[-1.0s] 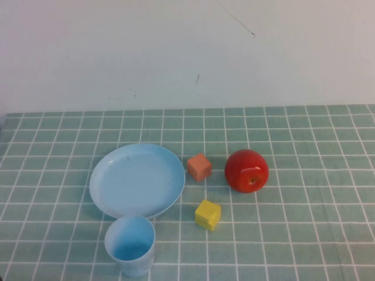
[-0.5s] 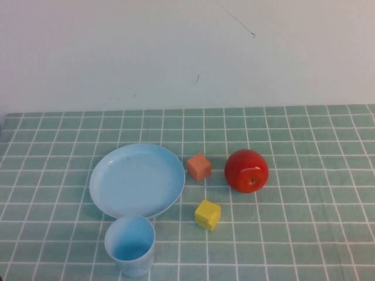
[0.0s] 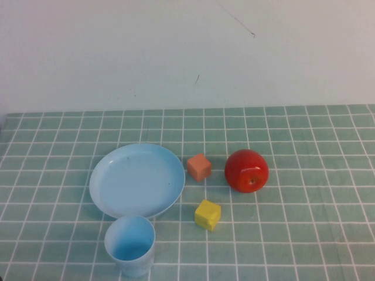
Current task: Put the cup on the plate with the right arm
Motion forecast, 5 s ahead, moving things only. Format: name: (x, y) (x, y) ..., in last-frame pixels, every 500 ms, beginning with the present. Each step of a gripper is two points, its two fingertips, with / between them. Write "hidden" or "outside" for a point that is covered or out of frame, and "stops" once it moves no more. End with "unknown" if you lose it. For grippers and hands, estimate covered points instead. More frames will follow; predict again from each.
light blue cup: (130, 246) (130, 246) (130, 246) (130, 246) (130, 246) (130, 246) (130, 246) (130, 246) (135, 222) (142, 191) (142, 180)
robot's right gripper: outside outside outside outside (320, 108)/(320, 108) (195, 167)/(195, 167) (144, 214)/(149, 206) (142, 230)/(152, 215) (127, 188)/(128, 187) (145, 154)/(146, 153) (148, 162)/(153, 154)

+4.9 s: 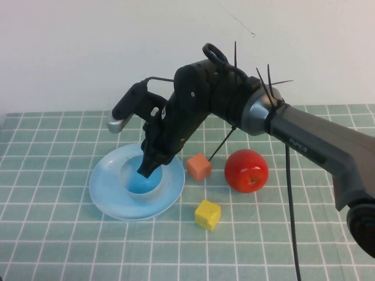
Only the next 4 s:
robot's right gripper: (150, 161)/(152, 157) (161, 135)/(163, 133) (237, 90)/(237, 90) (331, 195)/(331, 195) (349, 210)/(349, 210) outside outside outside outside

